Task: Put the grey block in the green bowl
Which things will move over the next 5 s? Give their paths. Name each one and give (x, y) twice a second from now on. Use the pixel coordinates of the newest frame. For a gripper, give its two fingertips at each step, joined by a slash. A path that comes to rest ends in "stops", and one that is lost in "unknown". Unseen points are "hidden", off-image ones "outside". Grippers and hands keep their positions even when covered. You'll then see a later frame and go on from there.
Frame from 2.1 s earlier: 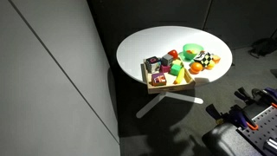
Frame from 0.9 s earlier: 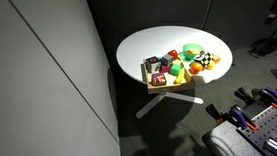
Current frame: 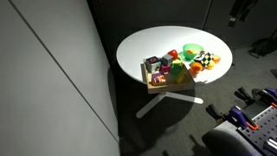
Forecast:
gripper: (242, 22)/(232, 27) (225, 28)/(214, 34) (219, 36)/(207, 42) (218, 37)/(207, 42) (218, 39)/(206, 44) (207, 44)/(195, 48) (195, 45)/(184, 50) (185, 48)/(175, 53) (179, 51)/(169, 56) (175, 53)/(166, 58) (175, 53)/(166, 59)

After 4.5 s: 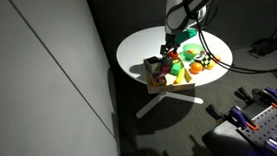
grey block: (168, 60) (168, 60) (168, 60) (168, 60) (168, 60) (168, 59) (169, 56) (171, 49) (177, 45) (189, 45) (198, 44)
gripper: (175, 53)/(165, 58) (176, 53)/(166, 59) (176, 54)/(167, 60) (176, 54)/(167, 60) (175, 55)/(166, 61) (173, 57)/(167, 61) (174, 53)/(169, 57) (177, 46)/(171, 49) (184, 43)/(177, 46) (195, 43)/(188, 46) (205, 41)/(198, 44)

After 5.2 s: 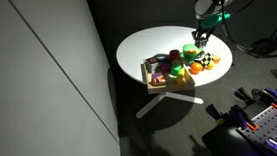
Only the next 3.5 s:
grey block: (200, 43) (196, 50) (196, 52) stops
gripper: (207, 40)/(199, 43) (209, 39)/(199, 42) (209, 35)/(196, 40) (202, 34)/(190, 37) (208, 33)/(195, 36) (215, 24)/(201, 28) (222, 12)/(207, 16) (226, 5)/(211, 9)

